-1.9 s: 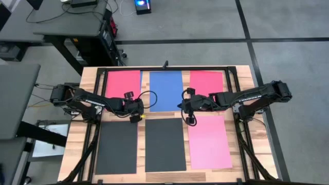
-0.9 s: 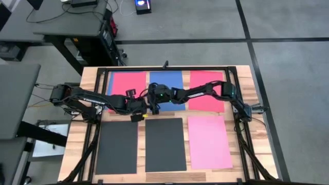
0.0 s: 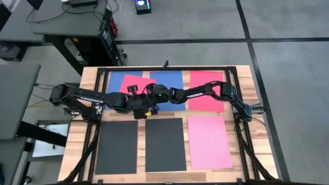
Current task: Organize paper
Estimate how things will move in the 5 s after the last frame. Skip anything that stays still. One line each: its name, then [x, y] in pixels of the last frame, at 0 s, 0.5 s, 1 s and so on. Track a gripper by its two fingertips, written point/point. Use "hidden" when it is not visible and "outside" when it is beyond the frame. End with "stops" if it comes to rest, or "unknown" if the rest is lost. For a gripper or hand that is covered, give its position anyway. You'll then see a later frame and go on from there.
red paper sheet: [135, 94] [134, 93] [133, 92] [133, 91] [134, 91] [134, 91] [133, 87] [160, 84] [189, 88] [195, 95] [201, 101]
robot's left gripper: [143, 98]/[143, 98] [140, 88]/[141, 89] [125, 92]/[126, 94] [122, 103]/[125, 109] [122, 98]/[126, 104] [126, 97]/[126, 97] [137, 87]/[137, 87] [159, 85]/[159, 85] [177, 88]/[177, 88] [181, 92]/[181, 92] [179, 96]/[179, 96]
robot's right gripper: [140, 101]/[140, 101] [136, 97]/[136, 97] [136, 98]/[136, 98] [136, 99]/[136, 99] [136, 100]/[136, 100] [136, 97]/[136, 97] [144, 88]/[144, 88] [172, 81]/[172, 81] [198, 82]/[198, 82] [208, 91]/[208, 91] [208, 110]/[208, 110]

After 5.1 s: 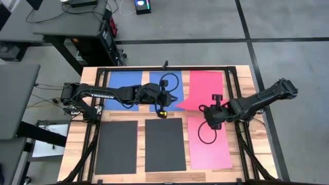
red paper sheet: [202, 102] [205, 102] [205, 103] [205, 102] [205, 102] [205, 102] [205, 101] [205, 99] [206, 97] stops
robot's left gripper: [177, 99]/[177, 100] [175, 102]/[174, 108] [180, 98]/[180, 104] [176, 92]/[176, 99] [178, 97]/[177, 104] [181, 99]/[180, 105] [181, 99]/[181, 103] [181, 99]/[181, 99] [183, 106]/[183, 106] [183, 109]/[183, 109] [183, 102]/[183, 108]
robot's right gripper: [209, 111]/[209, 111] [208, 107]/[208, 107] [207, 106]/[207, 106] [207, 106]/[207, 106] [207, 106]/[207, 106] [207, 106]/[207, 106] [206, 107]/[206, 107] [207, 110]/[207, 110] [215, 113]/[215, 113] [218, 113]/[218, 113] [218, 113]/[218, 113]

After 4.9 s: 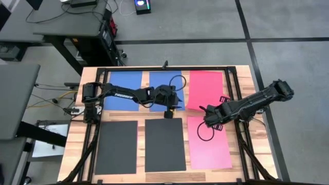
red paper sheet: [205, 95] [205, 95] [205, 95] [205, 95] [206, 100] [207, 106] [209, 112] [207, 104] [206, 98] [205, 94] [205, 92]
robot's left gripper: [183, 102]/[182, 107] [188, 104]/[187, 111] [188, 106]/[188, 110] [189, 108]/[189, 108] [190, 112]/[190, 112] stops
robot's right gripper: [218, 113]/[218, 113] [218, 113]/[218, 113] [217, 113]/[217, 113] [216, 113]/[216, 113] [222, 114]/[222, 114] [220, 119]/[220, 119] [224, 121]/[224, 121] [218, 113]/[218, 113] [217, 106]/[217, 106] [217, 101]/[217, 101] [219, 98]/[219, 98]

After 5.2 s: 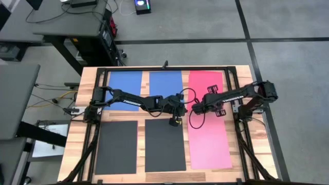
robot's left gripper: [188, 111]/[188, 111] [187, 111]/[187, 111] [187, 111]/[187, 111] [188, 108]/[187, 112] [187, 105]/[187, 110] stops
robot's right gripper: [219, 98]/[219, 98] [219, 96]/[219, 96] [218, 96]/[218, 96] [218, 96]/[218, 96] [218, 98]/[218, 98] [219, 102]/[218, 97] [219, 108]/[218, 100] [214, 111]/[215, 103] [207, 115]/[207, 115] [214, 116]/[214, 116] [214, 118]/[214, 118]

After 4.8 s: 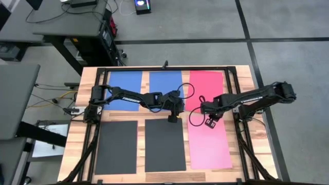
robot's right gripper: [213, 119]/[213, 119] [212, 117]/[212, 117] [212, 118]/[212, 118] [217, 115]/[217, 115] [215, 117]/[215, 117] [217, 117]/[217, 117] [219, 116]/[219, 116] [218, 114]/[218, 114] [217, 113]/[217, 113] [220, 102]/[220, 102] [226, 99]/[226, 99]

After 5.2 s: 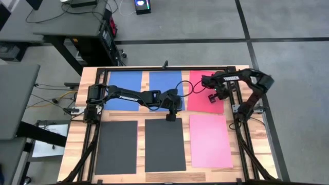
robot's right gripper: [225, 99]/[225, 99] [222, 98]/[222, 98] [227, 98]/[227, 98] [224, 94]/[224, 94] [221, 92]/[221, 92] [224, 93]/[224, 93] [205, 97]/[205, 97] [201, 96]/[201, 96] [202, 95]/[202, 95] [202, 97]/[202, 97] [200, 112]/[200, 112]

